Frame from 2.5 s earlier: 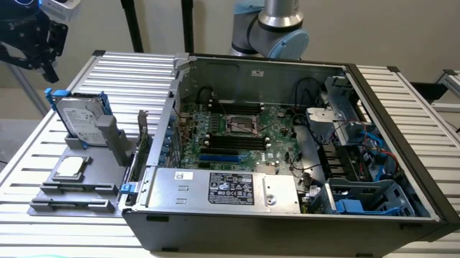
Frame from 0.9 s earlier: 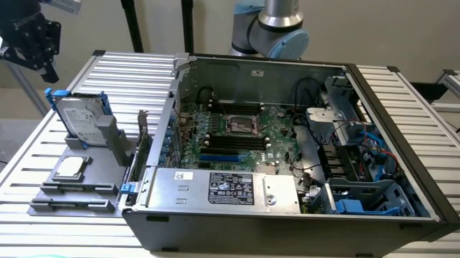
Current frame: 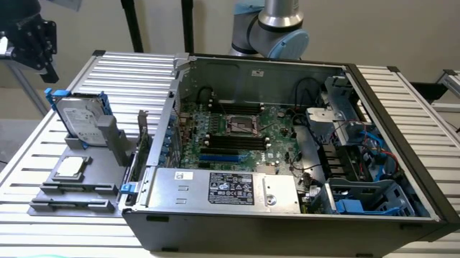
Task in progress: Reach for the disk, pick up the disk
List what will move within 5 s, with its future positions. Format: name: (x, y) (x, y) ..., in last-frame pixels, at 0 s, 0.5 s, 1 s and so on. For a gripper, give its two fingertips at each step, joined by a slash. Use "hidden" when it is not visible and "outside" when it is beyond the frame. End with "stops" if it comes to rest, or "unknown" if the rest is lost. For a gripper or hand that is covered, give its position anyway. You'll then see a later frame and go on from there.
black two-finger gripper: (52, 82)/(56, 80) (53, 82)/(57, 80) (53, 82)/(57, 80) (53, 82)/(57, 80) (51, 85)/(58, 77) (50, 88)/(60, 75) (50, 91)/(61, 76) (50, 93)/(63, 76) (51, 96)/(64, 78) (52, 98)/(65, 81) (54, 101)/(67, 84)

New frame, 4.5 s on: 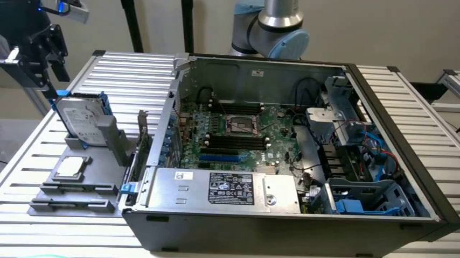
black two-finger gripper: (52, 98)/(65, 81) (54, 101)/(67, 84) (56, 104)/(68, 87) (58, 107)/(70, 90) (60, 110)/(72, 93) (61, 112)/(72, 95) (62, 114)/(73, 97) (63, 115)/(74, 99) stops

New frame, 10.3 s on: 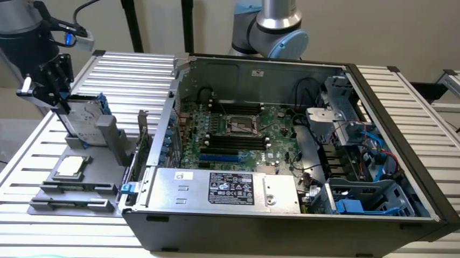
hard disk in blue caddy: (86, 120) (84, 117) (82, 112) (79, 104) (77, 96) (75, 87) (79, 78) (84, 69) (91, 60) (100, 51) (110, 42)
black two-finger gripper: (64, 114)/(69, 105) (62, 110)/(67, 101) (58, 105)/(63, 96) (54, 95)/(59, 87) (51, 86)/(56, 77) (47, 77)/(52, 68) (51, 66)/(56, 58) (55, 56)/(59, 47) (62, 45)/(66, 37) (71, 34)/(75, 26) (81, 24)/(85, 15)

